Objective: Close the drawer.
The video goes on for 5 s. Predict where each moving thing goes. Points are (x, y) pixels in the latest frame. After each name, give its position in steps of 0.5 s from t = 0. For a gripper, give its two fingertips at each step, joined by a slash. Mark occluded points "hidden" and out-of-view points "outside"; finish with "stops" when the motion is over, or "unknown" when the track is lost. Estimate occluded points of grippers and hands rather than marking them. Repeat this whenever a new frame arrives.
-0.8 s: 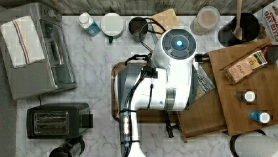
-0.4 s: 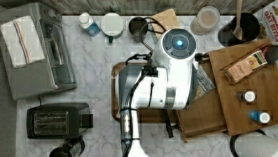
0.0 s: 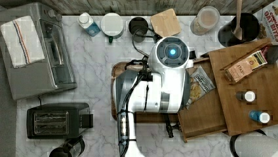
wooden drawer with black handle: (198, 98) (198, 98) (198, 98) (198, 98) (198, 98) (199, 98) (208, 95) (219, 92) (230, 89) (234, 88) (234, 88)
robot gripper: (162, 64)/(165, 71) (151, 79)/(155, 84) (140, 94)/(145, 98) (136, 100)/(142, 103) (146, 99)/(151, 102) (158, 100)/(163, 103) (171, 98)/(176, 101) (183, 95)/(188, 98) (196, 93)/(201, 95) (202, 91)/(207, 94) (203, 91)/(208, 93)

